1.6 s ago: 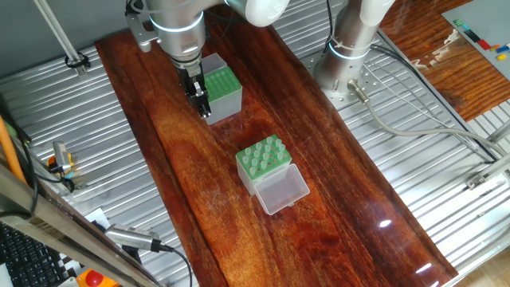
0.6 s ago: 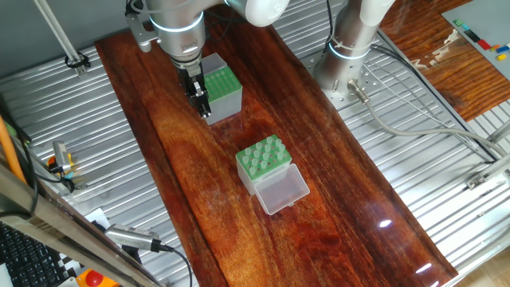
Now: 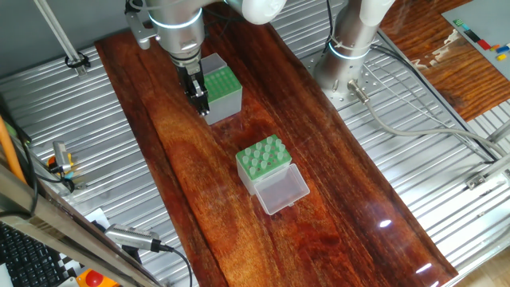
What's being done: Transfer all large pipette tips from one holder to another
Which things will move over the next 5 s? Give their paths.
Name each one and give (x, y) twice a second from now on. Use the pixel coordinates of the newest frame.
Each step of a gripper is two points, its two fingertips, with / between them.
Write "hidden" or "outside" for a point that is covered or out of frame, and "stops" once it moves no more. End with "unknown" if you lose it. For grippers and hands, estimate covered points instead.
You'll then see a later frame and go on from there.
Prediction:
gripper: (203, 115)/(190, 92) (200, 111)/(194, 101) (197, 106)/(197, 106) (198, 106)/(198, 106) (200, 105)/(200, 105) (205, 115)/(205, 115) (207, 118)/(207, 118) (208, 119)/(208, 119) (221, 142)/(221, 142) (222, 143)/(222, 143) (227, 152)/(226, 150)

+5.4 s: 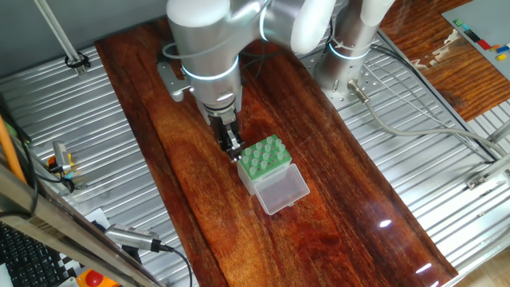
clear pipette tip: (247, 171) (247, 171) (247, 171) (247, 171) (247, 171) (247, 171) (247, 171) (247, 170) (247, 164) (244, 153) (241, 144)
gripper: (234, 158)/(228, 148) (237, 163)/(231, 151) (239, 162)/(233, 151) (244, 161)/(238, 149) (247, 165)/(240, 154) (246, 163)/(243, 157) (247, 163)/(243, 157) (247, 160)/(245, 158) (245, 153)/(243, 151) (243, 143)/(240, 141) (241, 137)/(239, 134)

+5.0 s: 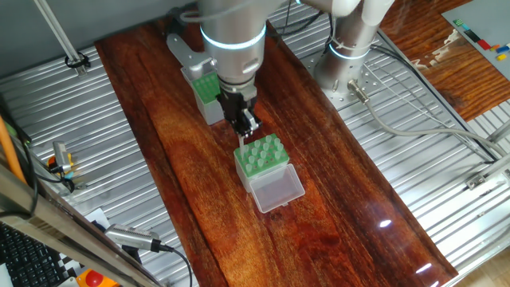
clear pipette tip: (241, 144) (241, 140) (244, 140) (240, 130) (235, 119) (233, 117) (226, 81) (226, 78) (222, 67) (222, 52) (224, 51)
gripper: (241, 135)/(239, 132) (241, 130)/(239, 127) (244, 128)/(242, 126) (242, 126)/(240, 124) (234, 106)/(232, 104) (232, 103)/(230, 101) (225, 73)/(223, 71) (224, 72)/(221, 70) (220, 53)/(217, 52) (221, 41)/(219, 39) (223, 41)/(220, 40)

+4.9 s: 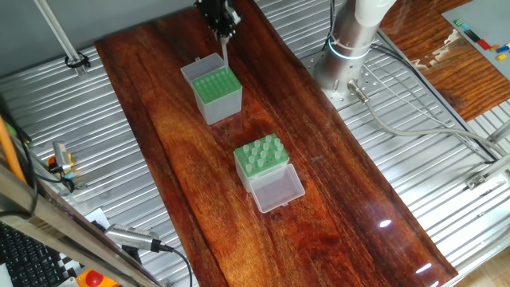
clear pipette tip: (225, 51) (221, 52) (222, 50) (223, 51) (222, 55) (222, 58) (221, 63) (221, 66) (221, 69) hidden hidden
gripper: (223, 41)/(220, 40) (220, 42)/(217, 40) (221, 39)/(218, 37) (223, 39)/(220, 37) (222, 41)/(220, 39) (219, 47)/(217, 45) (218, 52)/(216, 50) (219, 54)/(214, 51) (218, 57)/(216, 56) (220, 68)/(220, 68) (223, 77)/(223, 77)

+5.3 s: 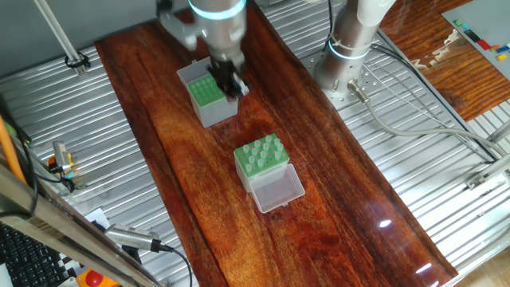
clear pipette tip: (250, 178) (250, 178) (250, 178) (250, 178) (250, 178) (250, 178) (251, 178) (251, 177) (250, 171) (248, 158) (250, 151)
gripper: (231, 99)/(231, 99) (238, 114)/(238, 114) (248, 139)/(248, 139) (252, 145)/(252, 145) (250, 166)/(246, 162) (248, 171)/(244, 166) (251, 169)/(246, 164) (252, 172)/(247, 166) (251, 163)/(249, 160) (248, 147)/(245, 145) (251, 139)/(248, 137)

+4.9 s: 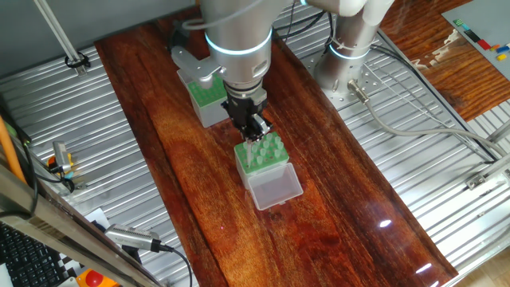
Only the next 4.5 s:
clear pipette tip: (249, 151) (252, 147) (252, 147) (243, 130) (235, 115) (230, 106) (223, 94) (217, 82) (222, 68) (227, 53)
gripper: (250, 140)/(247, 138) (252, 135)/(249, 133) (252, 135)/(250, 133) (242, 118)/(240, 116) (234, 99)/(231, 98) (223, 83)/(220, 81) (216, 70)/(212, 68) (218, 67)/(215, 65) (220, 49)/(217, 48) (227, 41)/(224, 39)

